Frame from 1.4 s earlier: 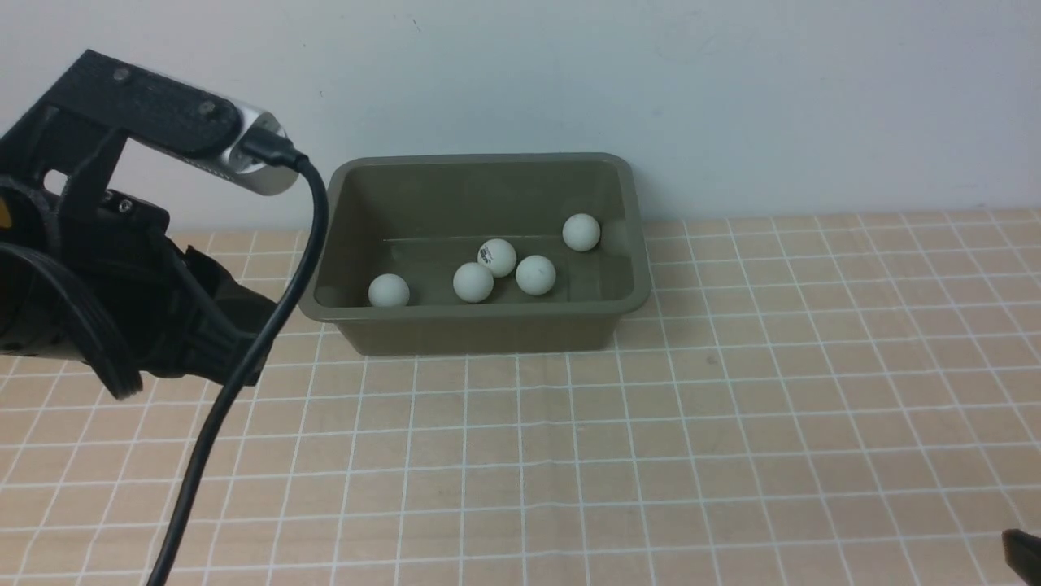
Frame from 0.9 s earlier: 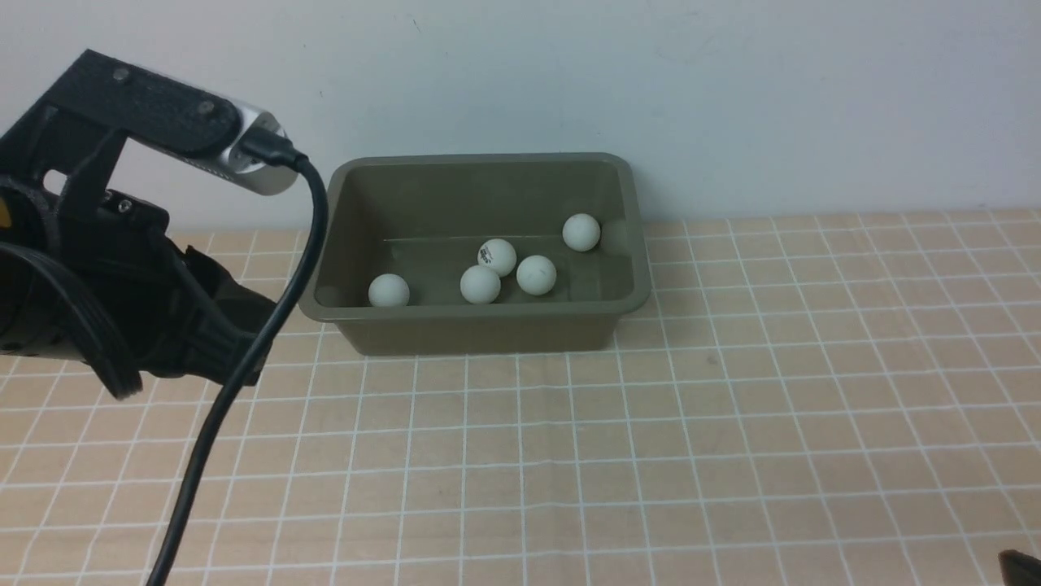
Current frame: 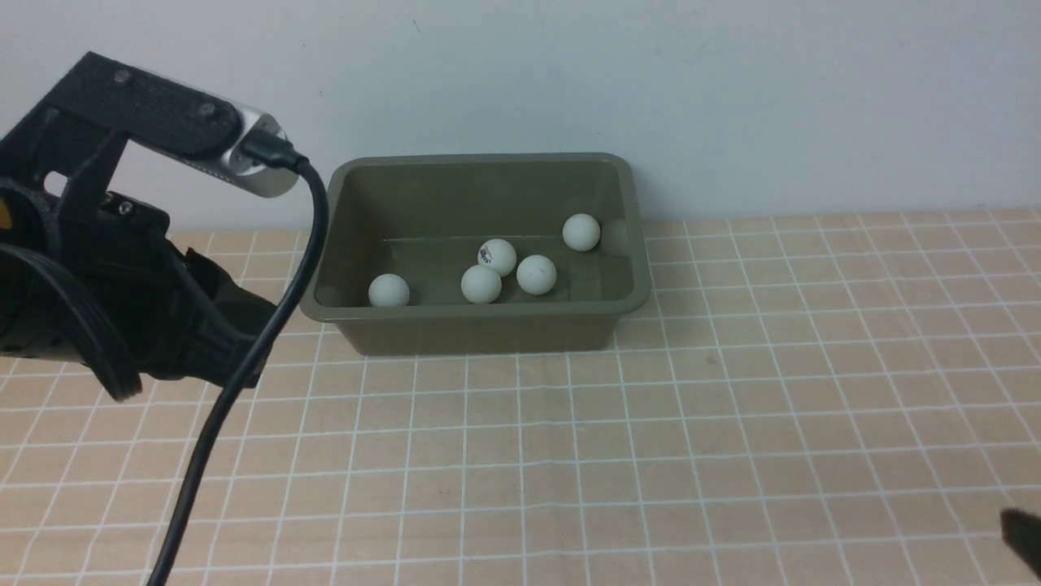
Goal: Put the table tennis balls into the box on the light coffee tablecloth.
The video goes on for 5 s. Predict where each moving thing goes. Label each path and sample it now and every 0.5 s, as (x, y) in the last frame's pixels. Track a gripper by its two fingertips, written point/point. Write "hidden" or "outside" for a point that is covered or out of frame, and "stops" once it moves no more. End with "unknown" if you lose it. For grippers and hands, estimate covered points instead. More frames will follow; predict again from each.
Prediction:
robot's left gripper: (256, 317)/(269, 324) (256, 317)/(269, 324) (257, 317)/(269, 323) (257, 317)/(269, 323) (257, 317)/(269, 323) (257, 317)/(269, 323) (263, 317)/(275, 324) (130, 272)/(145, 278) outside/(11, 464) outside/(4, 498) outside
robot's right gripper: (1029, 537)/outside outside outside outside (1031, 542)/outside outside stops

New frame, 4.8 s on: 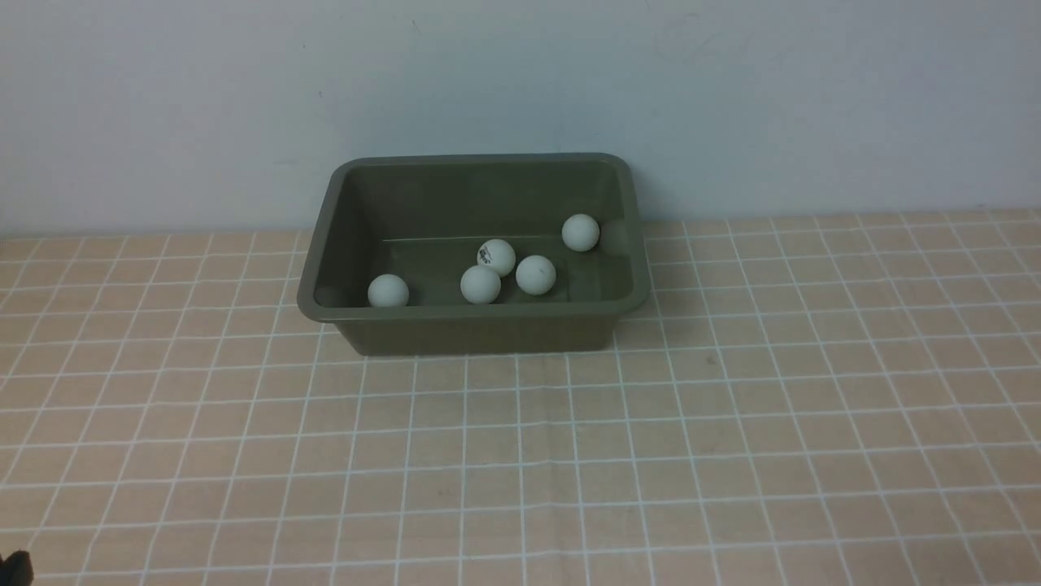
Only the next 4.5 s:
robot's left gripper: (8, 565)/(26, 566) outside stops
robot's right gripper: outside outside outside outside outside (1033, 583)/outside outside outside stops

